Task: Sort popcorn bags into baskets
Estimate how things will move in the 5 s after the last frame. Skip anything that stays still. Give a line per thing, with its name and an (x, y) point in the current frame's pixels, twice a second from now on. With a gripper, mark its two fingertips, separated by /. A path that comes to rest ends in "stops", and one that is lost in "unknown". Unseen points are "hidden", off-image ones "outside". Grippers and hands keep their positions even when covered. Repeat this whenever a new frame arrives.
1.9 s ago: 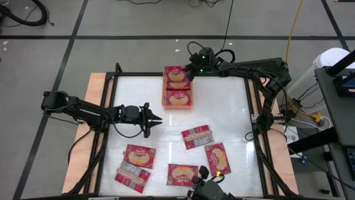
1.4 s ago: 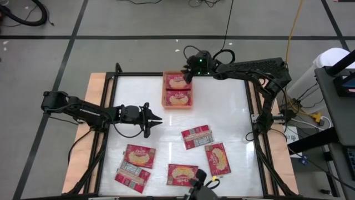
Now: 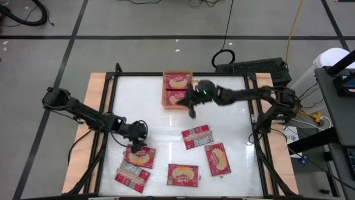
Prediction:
red popcorn bag: (139, 156) (139, 156) (139, 156) (149, 148) (160, 124) (171, 101) (176, 94) (177, 97) stops
robot's left gripper: (146, 139)/(147, 145) (131, 144)/(132, 151) (129, 145)/(129, 150) (135, 145)/(135, 145) (148, 120)/(148, 120) (155, 90)/(155, 90) (165, 87)/(165, 87) (165, 91)/(164, 91) (164, 86)/(165, 91) (158, 88)/(159, 92) (170, 116)/(169, 120)
robot's right gripper: (176, 102)/(176, 102) (185, 118)/(184, 117) (185, 122)/(185, 122) (185, 122)/(185, 122) (186, 118)/(186, 118) (191, 120)/(191, 120) (200, 115)/(200, 115) (203, 116)/(203, 116) (202, 116)/(202, 116) (203, 125)/(203, 125) (199, 145)/(199, 141)

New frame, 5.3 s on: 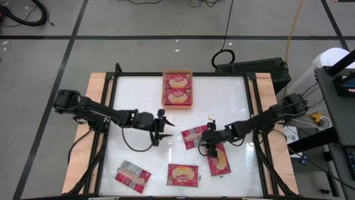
red popcorn bag: (197, 137) (196, 135) (196, 135) (197, 131) (197, 127) (198, 123) (195, 122) (193, 121) (189, 115) (183, 101) (176, 104)
robot's left gripper: (175, 126)/(173, 135) (177, 132)/(175, 141) (185, 136)/(182, 143) (185, 135)/(185, 136) (186, 127)/(186, 127) (187, 127)/(187, 127) (185, 122)/(185, 124) (187, 118)/(186, 129) (184, 108)/(185, 117) (167, 98)/(170, 105) (164, 100)/(165, 113)
robot's right gripper: (200, 145)/(200, 140) (195, 133)/(196, 128) (193, 132)/(194, 127) (199, 136)/(199, 131) (204, 137)/(205, 130) (197, 133)/(198, 126) (196, 125)/(196, 124) (197, 122)/(197, 122) (197, 118)/(197, 118) (193, 102)/(193, 102) (183, 104)/(183, 104)

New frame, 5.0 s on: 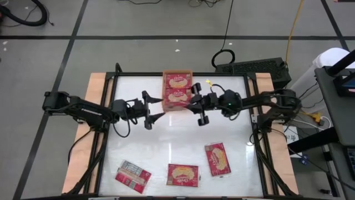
red popcorn bag: (176, 104) (168, 106) (165, 108) (160, 113) (156, 117) (155, 119) (159, 116) (163, 112) (168, 94) (173, 76) (175, 75)
robot's left gripper: (164, 100)/(165, 113) (166, 109)/(166, 113) (162, 111)/(162, 111) (149, 118)/(149, 118) (144, 122)/(144, 123) (141, 123)/(141, 124) (143, 120)/(143, 122) (143, 112)/(145, 119) (148, 115)/(150, 121) (150, 119)/(150, 124) (150, 118)/(150, 124)
robot's right gripper: (183, 104)/(183, 104) (175, 104)/(175, 104) (175, 107)/(174, 103) (183, 109)/(185, 102) (174, 118)/(176, 107) (158, 121)/(159, 111) (158, 117)/(159, 116) (167, 111)/(167, 111) (175, 82)/(175, 82) (179, 71)/(180, 71) (179, 71)/(179, 70)

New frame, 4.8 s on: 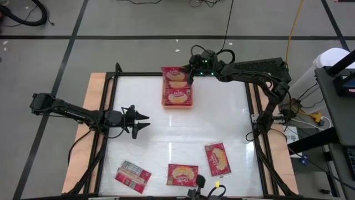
red popcorn bag: (133, 177) (133, 177) (133, 177) (133, 177) (133, 177) (133, 177) (133, 177) (133, 177) (132, 176) (135, 169) (140, 160)
robot's left gripper: (150, 118)/(150, 124) (150, 118)/(150, 124) (150, 119)/(150, 125) (150, 119)/(150, 125) (150, 116)/(151, 122) (150, 113)/(151, 119) (151, 121)/(151, 127) (139, 154)/(137, 161) (125, 165)/(125, 176) (115, 171)/(118, 182) (130, 148)/(135, 157)
robot's right gripper: (180, 69)/(180, 68) (179, 71)/(180, 71) (182, 71)/(184, 69) (183, 80)/(184, 79) (190, 77)/(190, 77) (189, 73)/(189, 73) (182, 79)/(182, 79) (181, 116)/(181, 116) (183, 127)/(183, 126) (181, 128)/(181, 128) (181, 130)/(181, 130)

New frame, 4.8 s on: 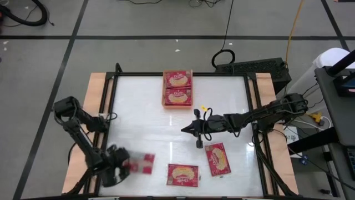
red popcorn bag: (139, 162) (143, 156) (147, 150) (150, 144) (154, 138) (156, 134) (160, 129) (167, 120) (174, 111) (179, 108) (179, 104)
robot's left gripper: (125, 156)/(130, 165) (129, 154)/(132, 162) (129, 151)/(133, 162) (135, 154)/(135, 154) (141, 143)/(141, 143) (142, 137)/(142, 137) (146, 134)/(147, 134) (148, 120)/(150, 130) (150, 107)/(154, 121) (161, 97)/(166, 111) (174, 100)/(174, 109)
robot's right gripper: (181, 129)/(181, 129) (182, 137)/(182, 137) (184, 149)/(184, 148) (178, 152)/(178, 151) (168, 154)/(168, 148) (163, 138)/(164, 131) (163, 127)/(164, 126) (168, 124)/(168, 124) (181, 116)/(181, 115) (186, 108)/(186, 107) (186, 108)/(186, 107)

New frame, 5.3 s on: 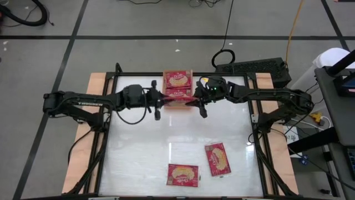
red popcorn bag: (179, 101) (175, 92) (177, 95) stops
red popcorn bag: (218, 159) (218, 159) (218, 159) (218, 159) (218, 159) (218, 159) (218, 159) (218, 159) (215, 152) (210, 140) (205, 128)
robot's left gripper: (174, 98)/(174, 99) (168, 86)/(168, 87) (173, 91)/(173, 91) (173, 92)/(174, 93) (169, 82)/(174, 88) (168, 97)/(171, 103) (177, 119)/(178, 124) (176, 129)/(177, 136) (175, 132)/(176, 137) (180, 126)/(182, 133) (187, 118)/(190, 128)
robot's right gripper: (186, 104)/(186, 103) (195, 98)/(197, 94) (199, 99)/(201, 96) (204, 98)/(205, 95) (205, 107)/(206, 104) (207, 125)/(207, 122) (211, 148)/(212, 144) (206, 148)/(206, 141) (208, 148)/(208, 148) (201, 131)/(201, 131) (203, 114)/(203, 114)

